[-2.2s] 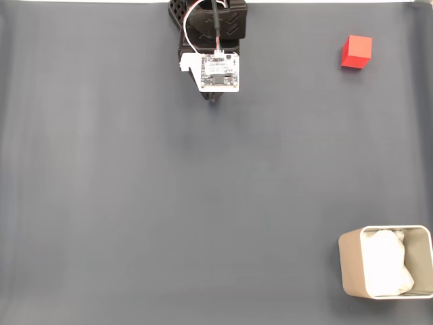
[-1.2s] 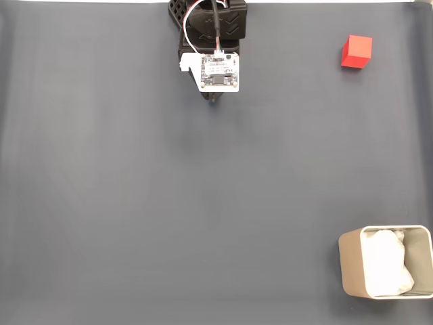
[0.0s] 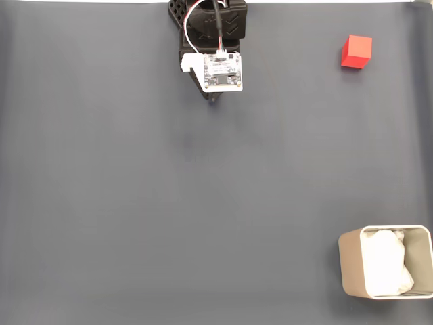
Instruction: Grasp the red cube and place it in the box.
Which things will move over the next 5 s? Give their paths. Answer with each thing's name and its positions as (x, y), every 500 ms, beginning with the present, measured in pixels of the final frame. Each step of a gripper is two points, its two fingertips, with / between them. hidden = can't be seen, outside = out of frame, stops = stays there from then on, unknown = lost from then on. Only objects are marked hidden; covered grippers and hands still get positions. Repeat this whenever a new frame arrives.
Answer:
black gripper: (207, 99)/(213, 101) (208, 109)/(214, 110) (210, 130)/(217, 131) (210, 139)/(218, 139) (221, 142)/(230, 142) (249, 133)/(257, 131) (306, 85)/(312, 80) (364, 37)/(367, 29) outside (361, 6)/(364, 0) (357, 20)/(361, 0)

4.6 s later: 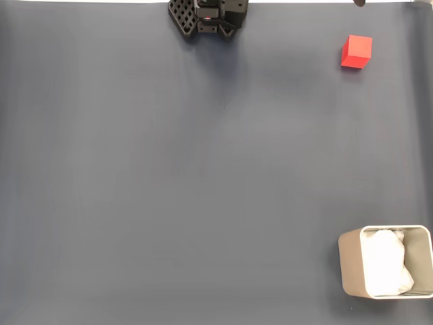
black gripper: (361, 6)/(364, 0) (356, 24)/(360, 0) (360, 31)/(363, 0) (362, 43)/(364, 8) (363, 54)/(365, 16) (363, 61)/(365, 21) (362, 64)/(364, 25) (362, 65)/(364, 26) (361, 65)/(363, 27) stops

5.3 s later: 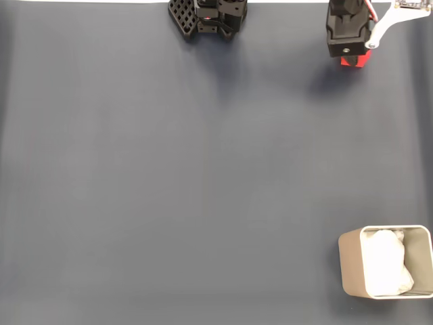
red cube: (356, 51) (356, 49) (357, 50) (356, 50) (355, 49) (358, 51) (366, 56) (386, 75) (397, 112) (391, 157) (394, 200)
black gripper: (353, 66)/(357, 30) (353, 63)/(358, 31) (362, 61)/(363, 32) (361, 61)/(363, 36) (360, 61)/(362, 37) (363, 63)/(365, 38) (370, 67)/(374, 43) (388, 87)/(396, 62) (396, 125)/(412, 99) (386, 170)/(409, 147) (387, 213)/(415, 191)

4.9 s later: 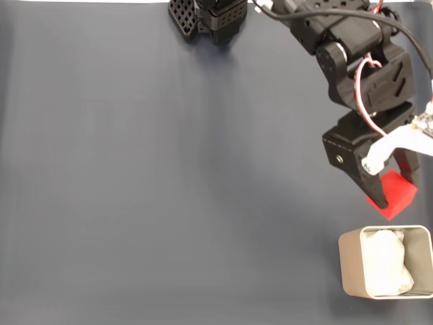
red cube: (392, 194) (405, 223) (401, 244) (399, 253) (399, 259) (401, 261) (403, 263) (397, 261) (390, 259) (382, 256) (381, 256)
black gripper: (384, 207)/(412, 185) (399, 237)/(428, 214) (392, 259)/(421, 236) (391, 268)/(420, 246) (391, 274)/(419, 252) (393, 276)/(421, 254) (395, 278)/(423, 255) (394, 277)/(427, 250) (393, 276)/(430, 245) (393, 276)/(432, 240) (392, 276)/(432, 239)

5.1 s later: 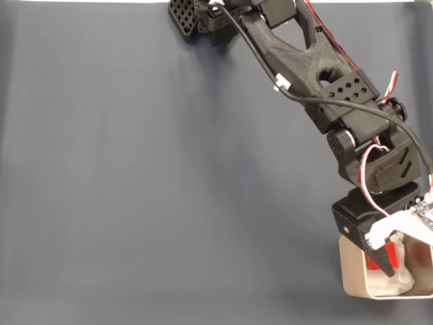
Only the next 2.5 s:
black gripper: (392, 276)/(432, 239) (389, 280)/(428, 252) (284, 262)/(293, 262) (209, 174)/(218, 174) (205, 125)/(212, 126) (202, 99)/(208, 102)

